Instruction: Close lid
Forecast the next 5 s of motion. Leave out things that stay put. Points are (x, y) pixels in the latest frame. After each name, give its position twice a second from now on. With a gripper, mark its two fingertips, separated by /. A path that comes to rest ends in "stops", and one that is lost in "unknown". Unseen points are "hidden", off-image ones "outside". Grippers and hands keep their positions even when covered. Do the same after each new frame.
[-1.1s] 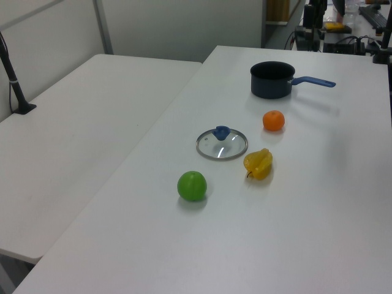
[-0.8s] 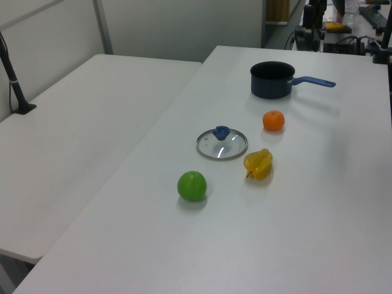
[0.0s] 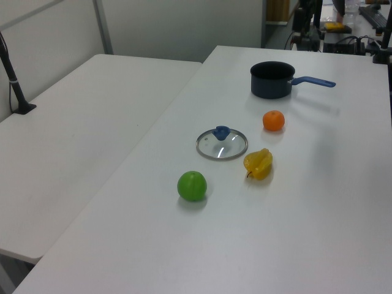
glass lid with blue knob: (222, 143) (222, 143) (222, 143) (222, 143) (222, 143) (222, 143) (222, 143) (222, 143) (223, 138) (233, 108) (252, 74)
gripper: (305, 32)/(297, 44) (276, 59)/(270, 71) (254, 91)/(248, 104) (234, 114)/(225, 126) (231, 122)/(219, 134) (229, 126)/(216, 139) (225, 127)/(215, 138) (225, 129)/(216, 139) (225, 128)/(217, 137) (235, 95)/(225, 104) (254, 60)/(245, 68)

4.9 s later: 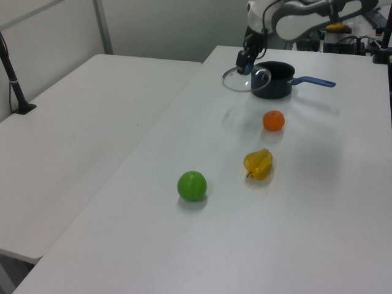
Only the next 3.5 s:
glass lid with blue knob: (247, 78) (269, 63) (273, 64) (271, 67) stops
gripper: (249, 65)/(240, 74) (277, 50)/(267, 56) (277, 55)/(268, 60) (274, 58)/(265, 63) (276, 57)/(267, 63) (278, 59)/(269, 64) (279, 51)/(266, 59) (275, 42)/(265, 54)

